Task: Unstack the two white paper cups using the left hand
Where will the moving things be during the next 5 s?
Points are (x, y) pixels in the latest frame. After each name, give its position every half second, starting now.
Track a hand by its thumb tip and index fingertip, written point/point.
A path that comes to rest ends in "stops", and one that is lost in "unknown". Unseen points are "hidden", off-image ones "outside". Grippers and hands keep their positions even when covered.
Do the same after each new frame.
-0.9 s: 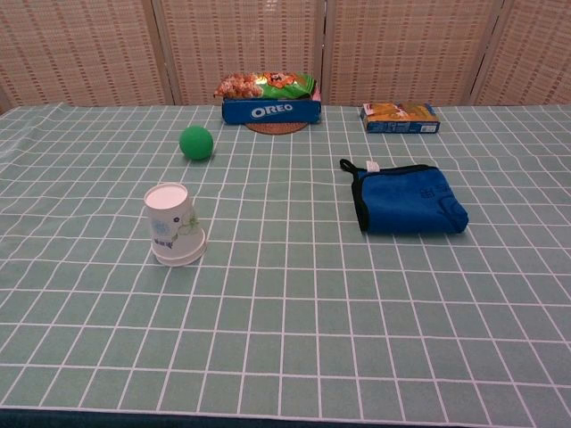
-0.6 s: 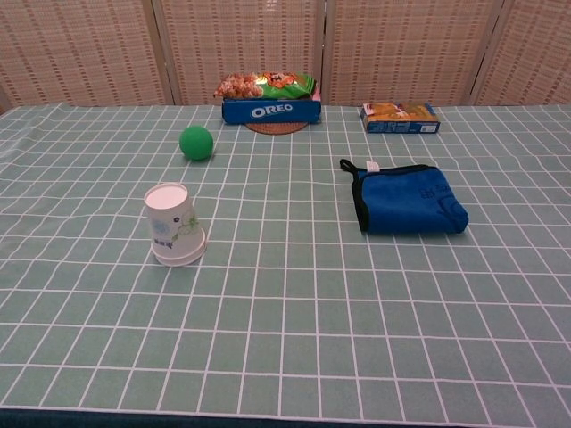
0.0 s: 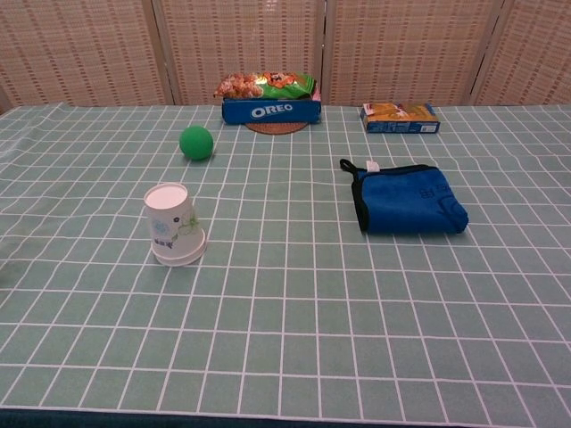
left robot hand: outside (0, 192)/(16, 128) (73, 207)/(120, 151) (121, 204)/(159, 159) (133, 214)/(167, 171) (140, 218)/(172, 177) (143, 220)/(174, 181) (149, 219)/(178, 183) (151, 217)/(178, 185) stops

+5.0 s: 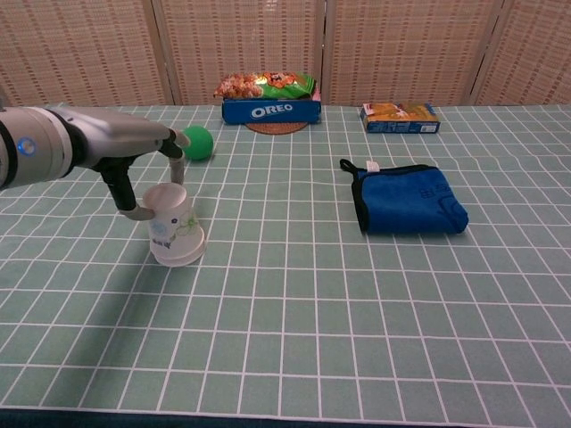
white floral paper cup: (172, 222) (172, 208) (168, 185) (146, 164) (111, 161) (90, 178) (72, 195) (70, 215) (81, 226) (90, 230) (92, 230)
left robot hand: (153, 214)/(178, 185) (154, 201)/(178, 170) (150, 177)/(173, 144) (124, 153)/(151, 120) (87, 151)/(112, 119) (65, 169)/(91, 137) (46, 189)/(72, 157) (43, 208)/(69, 177) (55, 219)/(79, 188) (63, 223)/(94, 179) outside

